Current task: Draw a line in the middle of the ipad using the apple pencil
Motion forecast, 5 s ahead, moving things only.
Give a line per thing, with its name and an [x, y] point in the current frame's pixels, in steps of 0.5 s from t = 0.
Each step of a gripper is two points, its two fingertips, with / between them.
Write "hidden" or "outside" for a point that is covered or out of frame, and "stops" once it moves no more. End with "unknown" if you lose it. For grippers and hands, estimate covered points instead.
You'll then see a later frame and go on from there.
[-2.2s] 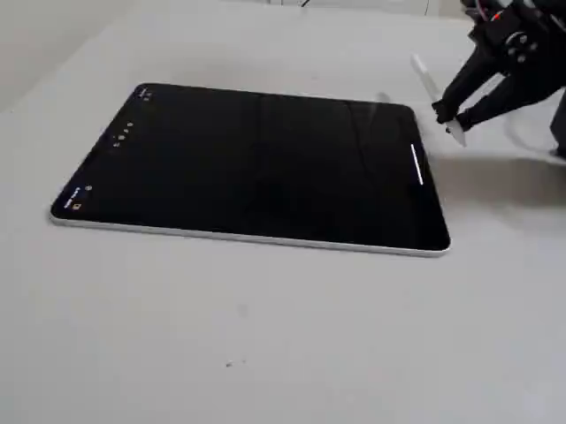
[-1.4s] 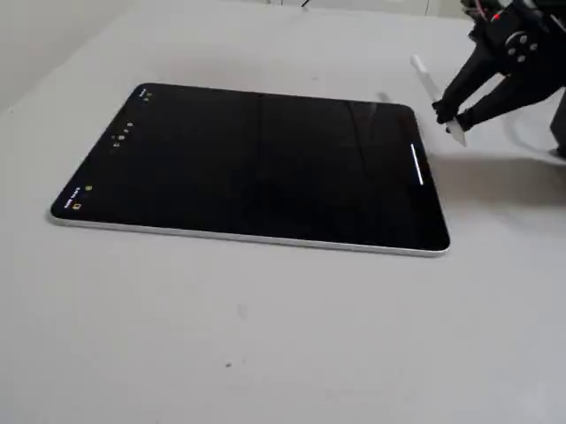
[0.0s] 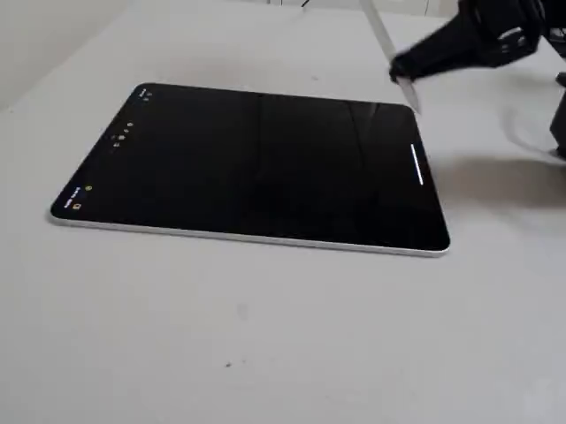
white Apple Pencil: [389, 49] [355, 4] [293, 20] [240, 38] [212, 52] [206, 61] [205, 63] [211, 63] [230, 64] [254, 67] [241, 55]
black robot gripper: [395, 65]/[396, 75] [352, 19]/[350, 28] [298, 41]/[294, 51] [248, 62]/[242, 72] [223, 78]/[217, 88] [220, 92]/[214, 104] [220, 98]/[214, 110] [226, 99]/[220, 111] [244, 101]/[239, 113] [267, 104]/[262, 117] [253, 90]/[248, 102]

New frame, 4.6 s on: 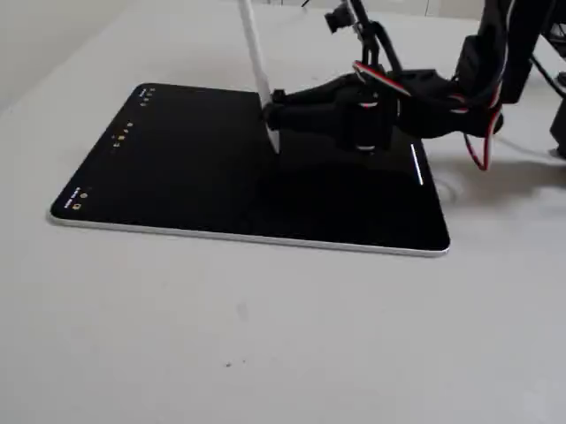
white Apple Pencil: [259, 67] [237, 52] [215, 36] [187, 65] [210, 68] [233, 70] [254, 70] [276, 70] [275, 87] [241, 130] [239, 141]
black robot gripper: [272, 104]/[267, 117] [249, 86]/[243, 98] [226, 68]/[219, 79] [203, 101]/[196, 114] [223, 107]/[217, 119] [244, 110]/[239, 123] [265, 110]/[260, 124] [285, 109]/[282, 124] [300, 114]/[296, 129] [303, 129]/[299, 141] outside

